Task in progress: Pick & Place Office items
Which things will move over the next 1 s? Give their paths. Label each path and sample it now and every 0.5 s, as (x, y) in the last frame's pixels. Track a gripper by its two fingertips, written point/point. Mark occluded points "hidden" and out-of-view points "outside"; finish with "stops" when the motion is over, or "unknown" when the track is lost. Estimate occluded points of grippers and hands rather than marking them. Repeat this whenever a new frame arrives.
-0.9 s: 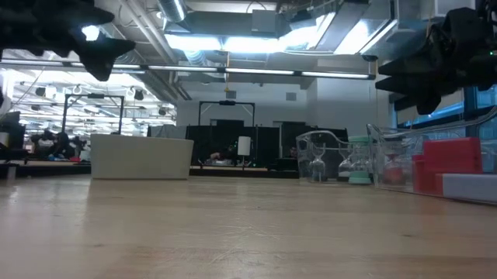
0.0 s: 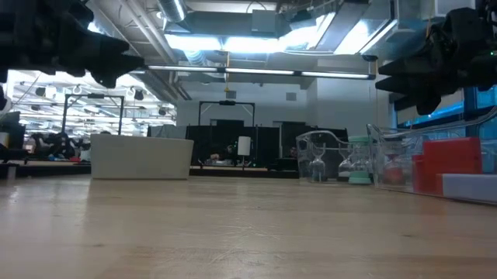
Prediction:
robot's left gripper: (142, 61)/(128, 47) (145, 76)/(136, 70) (145, 78)/(136, 71)

